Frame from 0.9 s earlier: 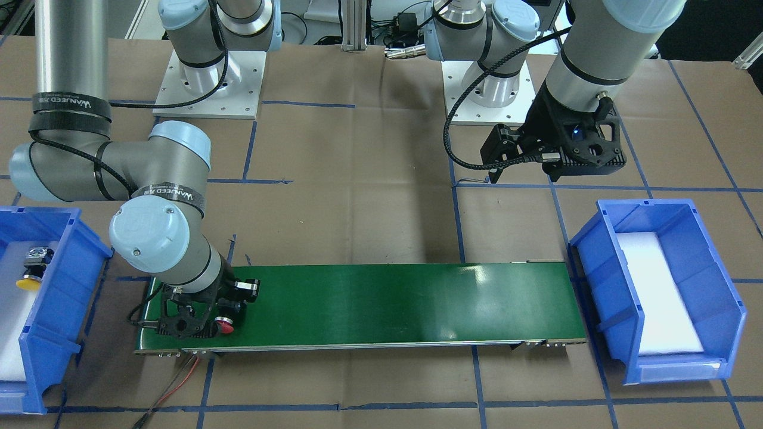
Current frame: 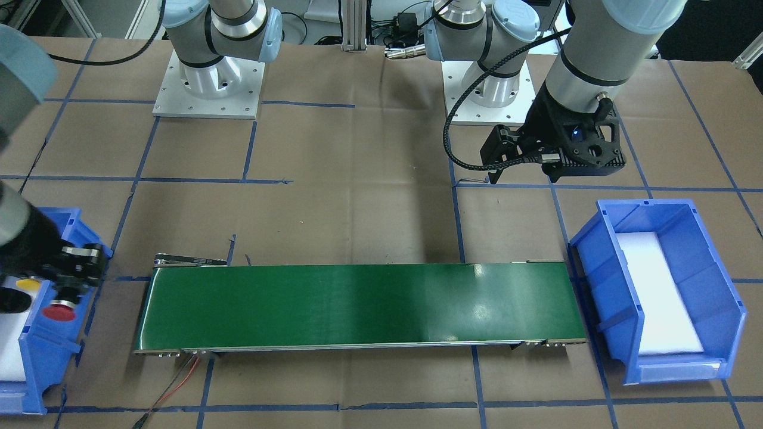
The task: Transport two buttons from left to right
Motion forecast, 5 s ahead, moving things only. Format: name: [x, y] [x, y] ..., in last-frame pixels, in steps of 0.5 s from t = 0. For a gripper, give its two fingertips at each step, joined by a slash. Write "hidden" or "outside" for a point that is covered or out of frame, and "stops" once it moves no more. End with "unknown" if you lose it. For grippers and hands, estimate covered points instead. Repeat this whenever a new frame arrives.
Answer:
red-capped push button: [62, 303] hidden hidden hidden hidden hidden [14, 325] stops
robot's right gripper: [101, 280]/[74, 281] outside outside outside [20, 311]/outside [30, 314]/[6, 317] [37, 314]/outside [14, 299]/outside [32, 254]/outside [118, 212]/[58, 213] [213, 167]/[156, 164]

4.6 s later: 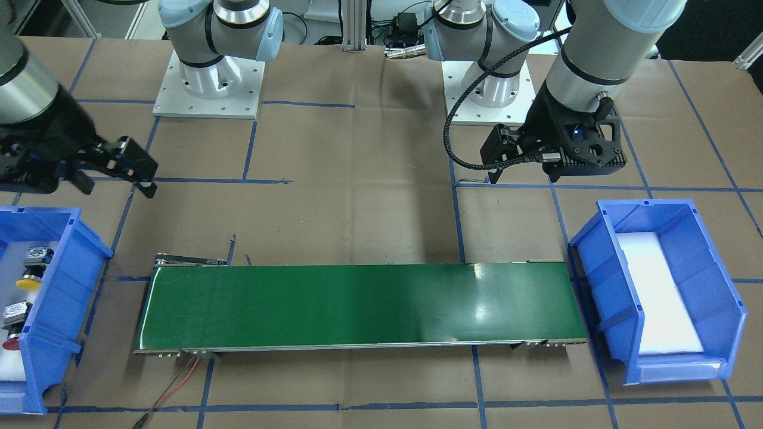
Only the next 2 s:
robot's right gripper: [150, 196]/[92, 193] [221, 159]/[164, 156] [223, 137]/[164, 135] stops

